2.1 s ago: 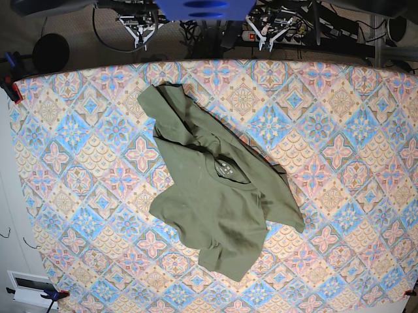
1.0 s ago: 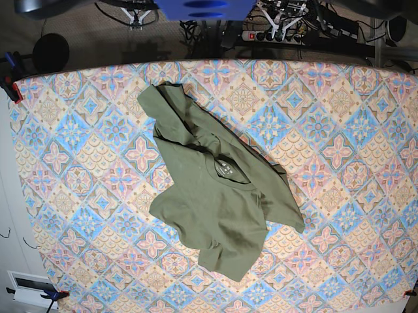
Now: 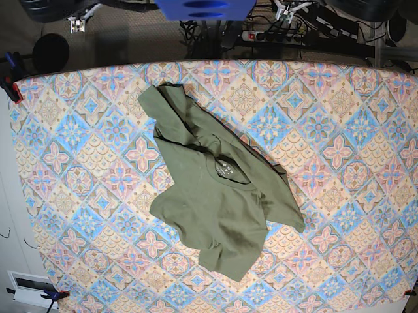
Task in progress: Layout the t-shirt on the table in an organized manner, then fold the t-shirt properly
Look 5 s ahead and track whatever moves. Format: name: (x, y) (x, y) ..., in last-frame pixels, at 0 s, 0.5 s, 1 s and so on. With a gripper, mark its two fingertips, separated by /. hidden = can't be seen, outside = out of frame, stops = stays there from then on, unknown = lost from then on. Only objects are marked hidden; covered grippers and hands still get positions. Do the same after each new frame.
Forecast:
olive green t-shirt: (218, 186) (218, 186) (218, 186) (218, 186) (218, 186) (218, 186) (219, 186) (201, 184) (173, 182) (144, 180) (138, 181)
robot's left gripper: (277, 7)/(277, 7) (288, 27)/(287, 27) (287, 48)/(286, 47) (286, 76)/(285, 76) (292, 98)/(291, 98) (293, 97)/(293, 97) (293, 97)/(293, 97) (293, 110)/(292, 110) (283, 121)/(283, 121) stops
robot's right gripper: (85, 22)/(85, 22) (85, 41)/(84, 41) (106, 68)/(105, 68) (161, 111)/(160, 111) (201, 138)/(190, 144) (214, 151)/(202, 161) (193, 179)/(191, 180) (108, 220)/(106, 220) (71, 177)/(59, 173) (90, 175)/(73, 172) (96, 159)/(79, 156)

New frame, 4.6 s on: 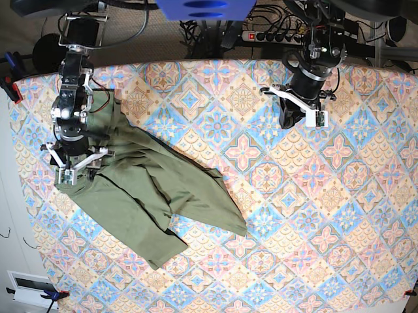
olive green t-shirt: (138, 180) (138, 181) (141, 184) (156, 194) (174, 200) (176, 210) (157, 219) (140, 213) (131, 209) (155, 209) (207, 207)
robot's left gripper: (283, 121)/(282, 121) (283, 121)/(282, 121) (284, 125)/(283, 125) (290, 122)/(289, 122) (310, 112)/(309, 112) (309, 110)/(309, 110) (282, 142)/(281, 142) (220, 163)/(212, 159) (203, 188)/(191, 182) (215, 204)/(215, 204) (329, 230)/(329, 230)
robot's right gripper: (93, 172)/(75, 169) (95, 155)/(81, 153) (89, 184)/(88, 184) (153, 173)/(152, 174) (272, 183)/(271, 184) (212, 308)/(211, 309) (38, 287)/(37, 287) (29, 235)/(28, 235) (33, 236)/(32, 236) (32, 236)/(31, 236) (49, 231)/(48, 231)

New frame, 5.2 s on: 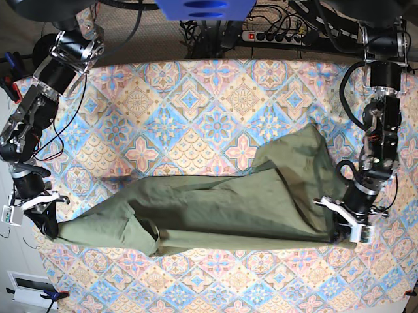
olive green t-shirt: (225, 205) (191, 192) (191, 191) (191, 191) (191, 191) (195, 189) (210, 172) (205, 170) (204, 169) (216, 173) (218, 174)
robot's left gripper: (337, 236)/(336, 236) (324, 206)/(308, 201) (300, 137)/(285, 130) (309, 136)/(295, 127) (303, 138)/(297, 134) (327, 122)/(326, 121) (351, 97)/(350, 96) (351, 140)/(339, 138) (335, 148)/(327, 147) (326, 125)/(318, 121) (322, 124)/(314, 121)
robot's right gripper: (57, 230)/(56, 230) (55, 229)/(54, 228) (61, 210)/(60, 210) (64, 217)/(63, 217) (65, 217)/(64, 216) (57, 215)/(56, 215) (56, 212)/(56, 211) (58, 201)/(57, 201) (62, 200)/(61, 200) (77, 253)/(76, 253) (161, 276)/(151, 278)

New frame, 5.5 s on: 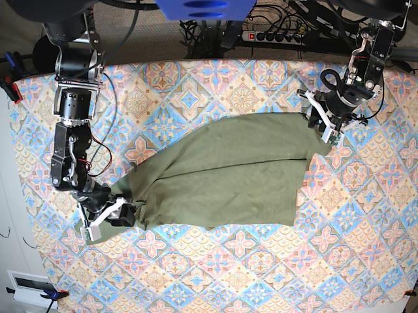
robot's left gripper: (321, 124)/(313, 121) (320, 124)/(312, 121) (320, 124)/(312, 121) (321, 124)/(313, 121) (320, 127)/(312, 124) (321, 128)/(313, 125) (320, 127)/(312, 124) (313, 121)/(306, 117) (326, 135)/(312, 123) (314, 129)/(302, 121) (335, 133)/(322, 131)
robot's right gripper: (134, 218)/(125, 218) (109, 195)/(100, 194) (102, 190)/(93, 188) (109, 196)/(100, 193) (117, 199)/(108, 196) (155, 230)/(154, 230) (262, 226)/(260, 229) (183, 238)/(175, 242) (129, 212)/(120, 212) (162, 210)/(147, 215) (230, 190)/(219, 203)

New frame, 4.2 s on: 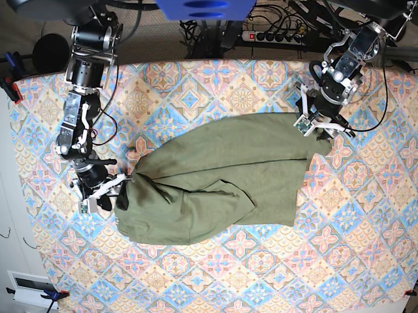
olive green t-shirt: (221, 179) (221, 179) (221, 179) (221, 179) (220, 179) (218, 178) (208, 175) (200, 171) (199, 169) (199, 169) (196, 167)
robot's left gripper: (323, 136)/(310, 125) (321, 130)/(309, 125) (335, 133)/(323, 131) (335, 134)/(323, 133) (336, 134)/(323, 133) (335, 134)/(323, 133) (341, 169)/(328, 168) (299, 205)/(287, 205) (246, 224)/(233, 224) (238, 198)/(224, 196) (241, 207)/(240, 206)
robot's right gripper: (129, 203)/(116, 203) (189, 213)/(175, 224) (222, 201)/(211, 213) (236, 186)/(225, 199) (234, 179)/(224, 191) (223, 197)/(222, 198) (169, 189)/(168, 189) (169, 137)/(168, 138) (171, 133)/(170, 134) (171, 137)/(170, 137) (157, 141)/(156, 142)

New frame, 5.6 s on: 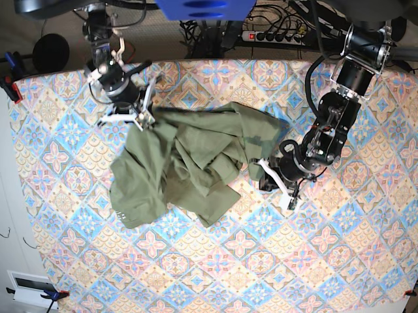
olive green t-shirt: (188, 160) (187, 159) (185, 158) (185, 158) (183, 157) (180, 155) stops
robot's left gripper: (262, 183)/(262, 183) (230, 207)/(217, 192) (222, 209)/(213, 191) (207, 194)/(204, 186) (233, 199)/(233, 199) (240, 191)/(240, 191) (242, 184)/(242, 184) (252, 180)/(252, 180) (251, 180)/(251, 180) (251, 180)/(251, 180) (241, 186)/(241, 186)
robot's right gripper: (145, 118)/(144, 119) (145, 118)/(144, 118) (145, 117)/(144, 117) (145, 116)/(145, 117) (135, 122)/(134, 123) (141, 113)/(127, 120) (152, 131)/(131, 143) (153, 182)/(133, 193) (156, 187)/(138, 197) (156, 180)/(138, 190) (144, 182)/(144, 182)

